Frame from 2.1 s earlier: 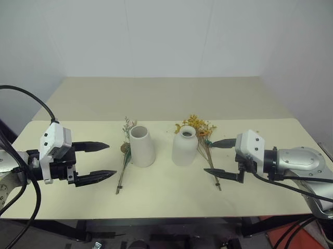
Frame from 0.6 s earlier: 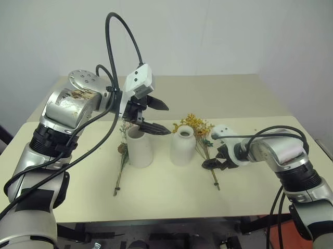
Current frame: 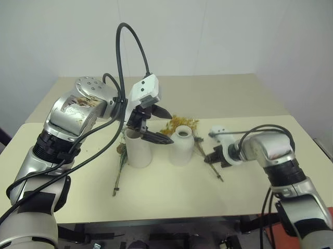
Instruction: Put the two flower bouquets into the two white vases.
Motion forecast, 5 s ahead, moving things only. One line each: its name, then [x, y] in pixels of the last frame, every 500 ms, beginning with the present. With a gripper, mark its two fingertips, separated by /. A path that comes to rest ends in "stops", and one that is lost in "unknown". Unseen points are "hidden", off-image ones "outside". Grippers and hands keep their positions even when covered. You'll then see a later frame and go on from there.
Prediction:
yellow flower bouquet: [193, 140] [228, 57] [206, 46] [180, 57] [181, 69] [181, 75] [178, 81] [175, 100] [182, 103] [189, 106] [189, 106]
left gripper: [172, 118]/[174, 142] [167, 122]/[170, 144] [164, 122]/[169, 143] [162, 122]/[169, 143] [161, 124]/[166, 145] [160, 123]/[166, 145] [160, 123]/[166, 144] [159, 123]/[164, 144] [148, 127]/[154, 149] [137, 132]/[144, 154] [125, 144]/[132, 160]
right gripper: [207, 157]/[204, 160] [216, 92]/[215, 95] [198, 91]/[197, 93] [181, 106]/[180, 107] [182, 114]/[180, 116] [183, 118]/[181, 120] [182, 120]/[179, 122] [185, 122]/[177, 127] [194, 126]/[185, 139] [202, 131]/[192, 150] [193, 138]/[188, 162]

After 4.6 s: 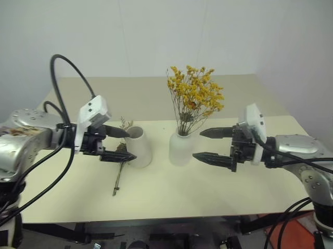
green dried flower bouquet: [124, 151] [124, 151] [124, 151] [124, 151] [124, 151] [120, 148] [110, 142] [104, 107] [105, 57] [108, 41] [117, 53]
left gripper: [130, 135]/[137, 157] [123, 146]/[131, 160] [118, 155]/[126, 163] [119, 156]/[129, 165] [120, 160]/[130, 168] [118, 161]/[121, 165] [108, 155]/[111, 157] [107, 128]/[109, 129] [115, 92]/[117, 94] [124, 82]/[126, 84] [133, 97]/[134, 100]
right gripper: [199, 134]/[192, 155] [191, 139]/[187, 163] [183, 143]/[182, 170] [180, 142]/[177, 169] [178, 143]/[174, 170] [177, 143]/[172, 169] [176, 142]/[171, 168] [175, 142]/[170, 169] [175, 143]/[170, 170] [173, 139]/[167, 165] [171, 132]/[161, 155]

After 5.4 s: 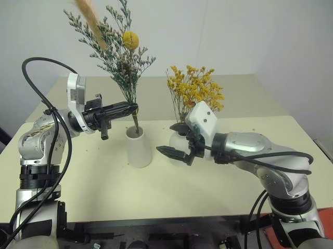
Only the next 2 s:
green dried flower bouquet: [122, 62] [121, 65] [127, 80] [133, 106] [136, 114]
left gripper: [137, 105]/[138, 107] [135, 104]/[136, 107] [139, 113]/[140, 116] [125, 111]/[133, 124] [111, 109]/[122, 129]
right gripper: [169, 128]/[156, 148] [161, 128]/[147, 148] [160, 128]/[146, 147] [160, 128]/[145, 149] [159, 129]/[145, 150]

